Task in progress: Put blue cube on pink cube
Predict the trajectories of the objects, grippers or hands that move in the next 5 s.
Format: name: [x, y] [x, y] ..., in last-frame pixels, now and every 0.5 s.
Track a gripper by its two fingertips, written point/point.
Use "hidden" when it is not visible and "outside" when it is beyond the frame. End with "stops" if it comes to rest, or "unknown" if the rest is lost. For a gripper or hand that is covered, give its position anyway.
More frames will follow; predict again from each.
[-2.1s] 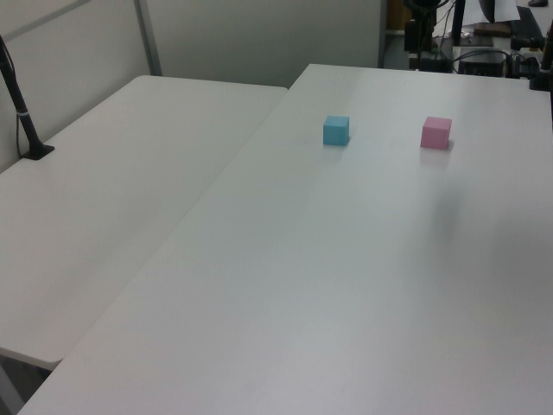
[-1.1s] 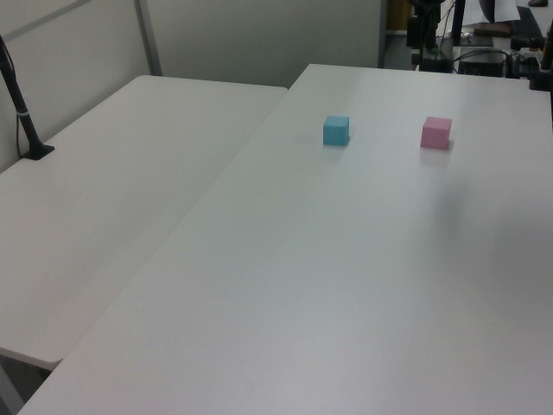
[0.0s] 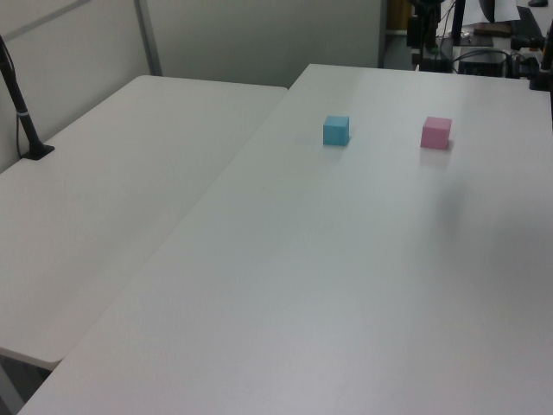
blue cube: [336, 131] [336, 131] [336, 131] [336, 131] [336, 131] [336, 131] [335, 131] [335, 131] [335, 131] [330, 114] [337, 60]
gripper: [430, 48]/[418, 64] [430, 48]/[418, 64] [427, 52]/[416, 68] [376, 69]/[363, 85] [344, 99]/[330, 116] [340, 118]/[329, 137] [340, 115]/[329, 134] [338, 113]/[327, 133] [338, 124]/[330, 139] [332, 112]/[324, 124] [336, 58]/[326, 68]

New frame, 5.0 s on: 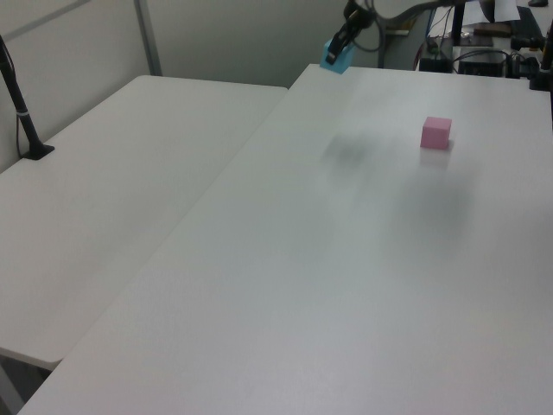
blue cube: [337, 56] [397, 45] [422, 76] [428, 95] [432, 107] [430, 111] stops
gripper: [339, 54]/[329, 64] [396, 43]/[391, 52] [422, 76]/[417, 84] [428, 92]/[423, 102] [432, 105]/[427, 115] [431, 108]/[426, 119] [431, 104]/[426, 116] [435, 102]/[429, 114] [437, 98]/[430, 114] [431, 61]/[423, 75] [413, 59]/[403, 75]

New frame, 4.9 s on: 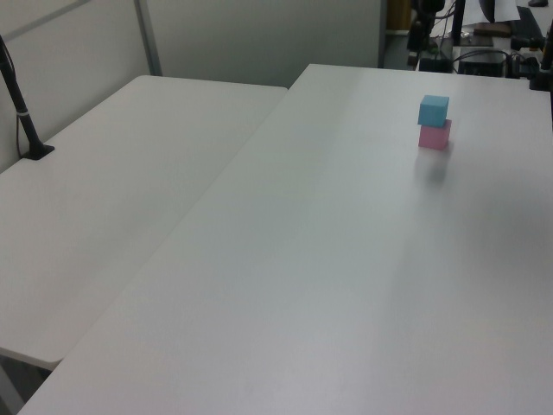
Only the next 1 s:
gripper: [421, 51]/[412, 66] [403, 74]/[393, 92] [400, 76]/[389, 94]

